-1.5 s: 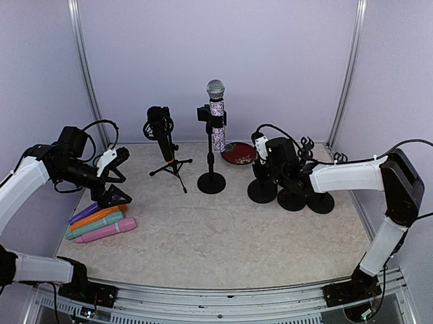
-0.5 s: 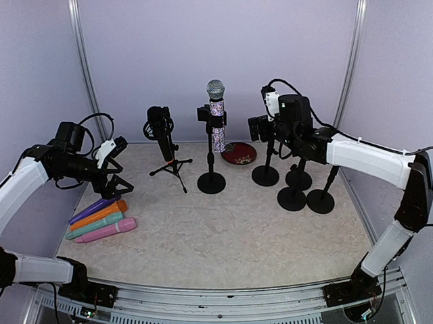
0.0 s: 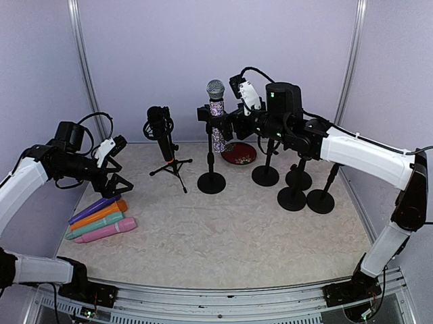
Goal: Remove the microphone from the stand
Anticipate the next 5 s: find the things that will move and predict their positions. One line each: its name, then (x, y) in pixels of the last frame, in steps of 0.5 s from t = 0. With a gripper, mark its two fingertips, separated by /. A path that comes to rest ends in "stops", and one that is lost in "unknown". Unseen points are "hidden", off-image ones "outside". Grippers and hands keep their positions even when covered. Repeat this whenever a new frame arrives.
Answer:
glittery microphone: (217, 115) (215, 115) (213, 115) (215, 126) (200, 149) (199, 160) (203, 163) (200, 163) (200, 161) (202, 158) (202, 157)
black round-base stand with ring holder: (211, 151) (210, 151) (210, 151) (209, 166) (193, 195) (190, 207) (193, 211) (192, 212) (192, 207) (194, 199) (197, 196)
robot's left gripper: (121, 169)/(132, 187) (121, 171)/(131, 189) (122, 171)/(131, 191) (123, 165)/(132, 185) (142, 158)/(146, 180) (167, 146)/(165, 169) (180, 149)/(173, 179) (174, 157)/(167, 188) (181, 161)/(176, 185) (184, 156)/(181, 176) (184, 158)/(182, 170)
robot's right gripper: (214, 120)/(239, 107) (207, 126)/(225, 113) (208, 120)/(218, 113) (214, 130)/(223, 123) (196, 158)/(202, 147) (194, 171)/(202, 151) (193, 159)/(200, 144) (188, 155)/(195, 145) (186, 154)/(195, 144) (188, 150)/(198, 139) (190, 148)/(199, 137)

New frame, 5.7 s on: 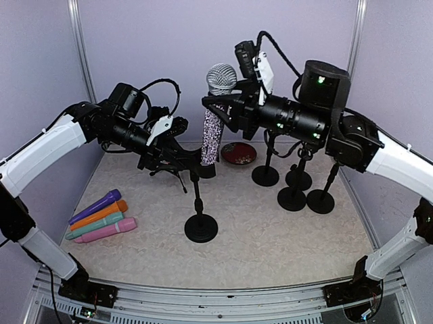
glittery microphone: (216, 112) (214, 99) (164, 134) (147, 141) (137, 191) (131, 224) (131, 231) stops
black round-base stand with ring holder: (198, 196) (198, 194) (198, 193) (198, 193) (198, 193) (198, 193) (198, 193) (198, 193) (198, 193) (199, 190) (200, 168)
robot's left gripper: (185, 157)/(183, 167) (177, 137)/(177, 166) (150, 141)/(146, 167) (148, 152)/(146, 162) (131, 192)/(133, 201) (119, 226)/(122, 235) (118, 225)/(124, 239) (127, 200)/(134, 221) (125, 197)/(132, 219) (122, 196)/(128, 219) (133, 178)/(134, 213)
robot's right gripper: (205, 99)/(216, 90) (225, 69)/(234, 62) (152, 123)/(162, 115) (137, 128)/(146, 119) (165, 113)/(191, 94) (221, 153)/(244, 138) (233, 193)/(254, 177) (199, 214)/(219, 196) (190, 209)/(205, 198) (192, 200)/(197, 196) (195, 182)/(201, 179)

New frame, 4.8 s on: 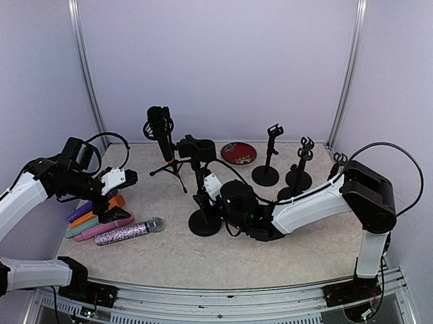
black round-base stand with ring holder: (201, 186) (196, 126) (191, 134) (187, 138) (187, 132) (187, 124) (187, 119) (183, 135) (181, 143) (183, 150) (212, 157)
robot's left gripper: (125, 188)/(129, 216) (155, 180)/(150, 214) (159, 174)/(156, 200) (163, 185)/(160, 199) (161, 187)/(161, 192) (166, 186)/(166, 191) (169, 185)/(170, 190) (166, 182)/(166, 186) (165, 181)/(165, 185) (165, 179)/(165, 187) (142, 147)/(143, 183)
robot's right gripper: (195, 196)/(201, 192) (181, 138)/(188, 137) (178, 147)/(184, 146) (171, 152)/(177, 152) (170, 147)/(176, 146) (169, 145)/(171, 140) (171, 154)/(167, 138) (190, 139)/(211, 132) (173, 149)/(190, 142) (170, 153)/(174, 150) (213, 157)/(217, 156)

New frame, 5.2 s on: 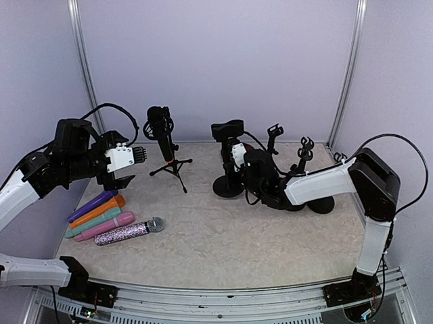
black round-base stand with ring holder: (228, 159) (241, 170) (258, 173) (265, 174) stops
black microphone with orange end: (161, 133) (161, 133) (161, 133) (161, 133) (161, 133) (161, 133) (161, 133) (160, 133) (159, 140) (161, 157) (185, 164)
black tripod stand with shock mount: (167, 146) (167, 146) (167, 146) (167, 146) (167, 146) (167, 146) (167, 146) (167, 146) (166, 144) (170, 164) (195, 175)
robot's left gripper: (127, 142)/(134, 176) (118, 150)/(128, 182) (116, 149)/(128, 179) (116, 146)/(130, 170) (112, 145)/(127, 163) (109, 152)/(125, 169) (107, 151)/(123, 170) (105, 149)/(121, 169) (106, 151)/(122, 170) (122, 153)/(135, 174) (142, 155)/(150, 179)
robot's right gripper: (224, 166)/(228, 164) (239, 175)/(243, 174) (259, 178)/(266, 176) (264, 172)/(291, 169) (232, 143)/(263, 136) (151, 134)/(172, 127) (163, 128)/(178, 129) (166, 128)/(173, 131) (168, 136)/(169, 137) (171, 150)/(173, 152) (196, 159)/(197, 161)

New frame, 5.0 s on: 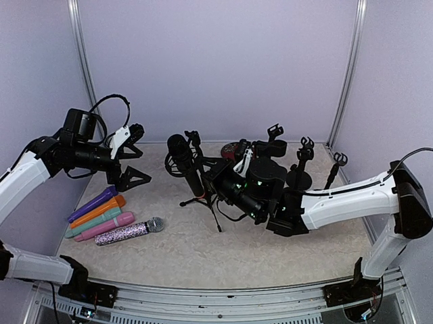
black microphone with orange end: (185, 165) (196, 171) (196, 171) (196, 170) (193, 167) (191, 160) (183, 140) (169, 132) (150, 128) (141, 136) (141, 166)
robot's left gripper: (142, 155)/(150, 179) (151, 156)/(156, 182) (165, 144)/(167, 173) (191, 149)/(193, 175) (194, 149)/(194, 164) (192, 141)/(192, 156) (180, 118)/(181, 135) (160, 104)/(160, 123) (131, 94)/(132, 114) (135, 114)/(139, 132) (142, 148)/(147, 159)
robot's right gripper: (196, 159)/(197, 161) (210, 152)/(215, 164) (221, 148)/(238, 154) (213, 153)/(227, 154) (202, 158)/(214, 158) (207, 157)/(214, 157) (209, 155)/(215, 155) (209, 154)/(213, 153) (210, 152)/(216, 152) (203, 152)/(220, 144) (227, 137)/(247, 130)

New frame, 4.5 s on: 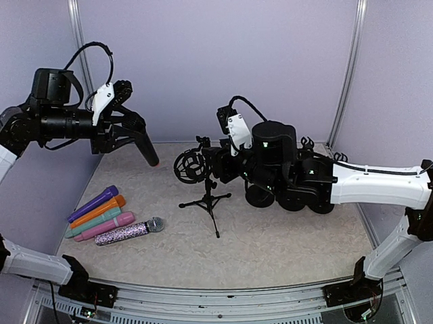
black microphone with orange end: (141, 138) (141, 169) (149, 179) (151, 187) (152, 191) (151, 187) (149, 184) stops
robot's left gripper: (136, 118)/(140, 135) (144, 151)/(149, 162) (162, 164)/(167, 173) (170, 177)/(175, 186) (170, 183)/(176, 191) (162, 173)/(174, 189) (127, 131)/(143, 145) (99, 169)/(116, 181) (102, 175)/(119, 185) stops
robot's right gripper: (203, 151)/(221, 142) (231, 138)/(251, 132) (250, 162)/(267, 158) (230, 194)/(243, 191) (226, 198)/(237, 197) (220, 198)/(231, 199) (212, 188)/(220, 191) (212, 184)/(216, 186) (213, 184)/(215, 185) (216, 184)/(218, 185) (216, 185)/(219, 184)

